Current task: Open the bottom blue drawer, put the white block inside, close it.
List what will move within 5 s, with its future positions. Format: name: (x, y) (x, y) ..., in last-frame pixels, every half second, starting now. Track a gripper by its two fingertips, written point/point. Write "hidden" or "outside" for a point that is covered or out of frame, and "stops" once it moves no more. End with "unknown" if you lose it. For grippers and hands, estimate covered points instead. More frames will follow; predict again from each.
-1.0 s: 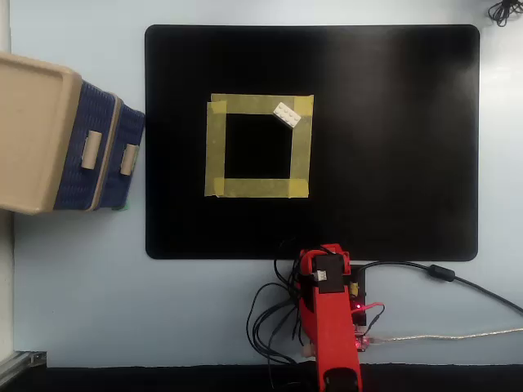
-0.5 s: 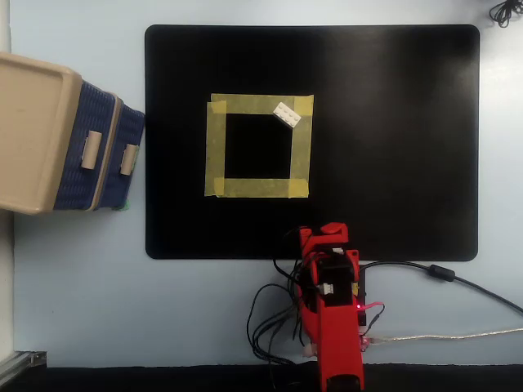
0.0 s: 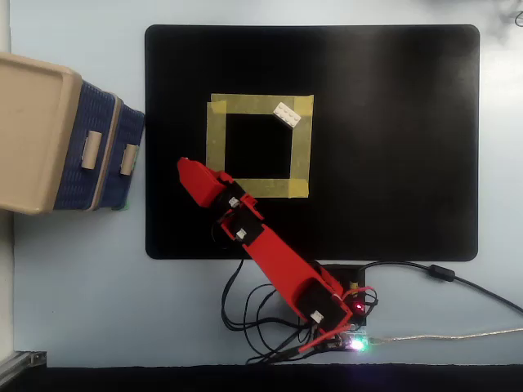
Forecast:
blue drawer with beige handle: (87, 149) (87, 149) (105, 153) (136, 160) (149, 163) stops
white block: (287, 115) (287, 115) (287, 115) (287, 115) (287, 115) hidden hidden hidden hidden (171, 166) (164, 166)
red robot gripper: (181, 159)/(186, 159) (137, 164)/(152, 162) (139, 169)/(154, 167) (172, 174)/(181, 172) (199, 170)/(224, 170) (264, 117)/(280, 125) (282, 109)/(292, 118) (249, 126)/(260, 133) (206, 146)/(220, 150) (163, 167)/(179, 167) (180, 170)/(191, 169)

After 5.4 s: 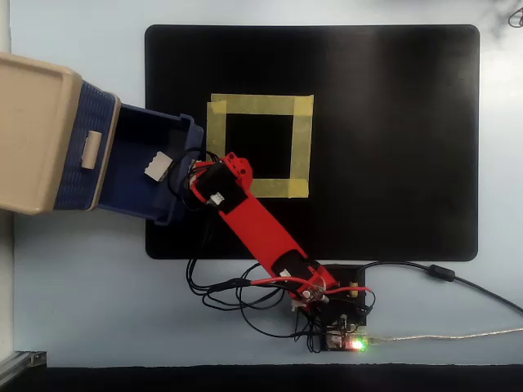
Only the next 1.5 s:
blue drawer with beige handle: (149, 163) (86, 149) stops
red robot gripper: (193, 172)/(201, 170) (114, 154)/(123, 153) (212, 130)/(219, 129) (311, 240)/(319, 238)

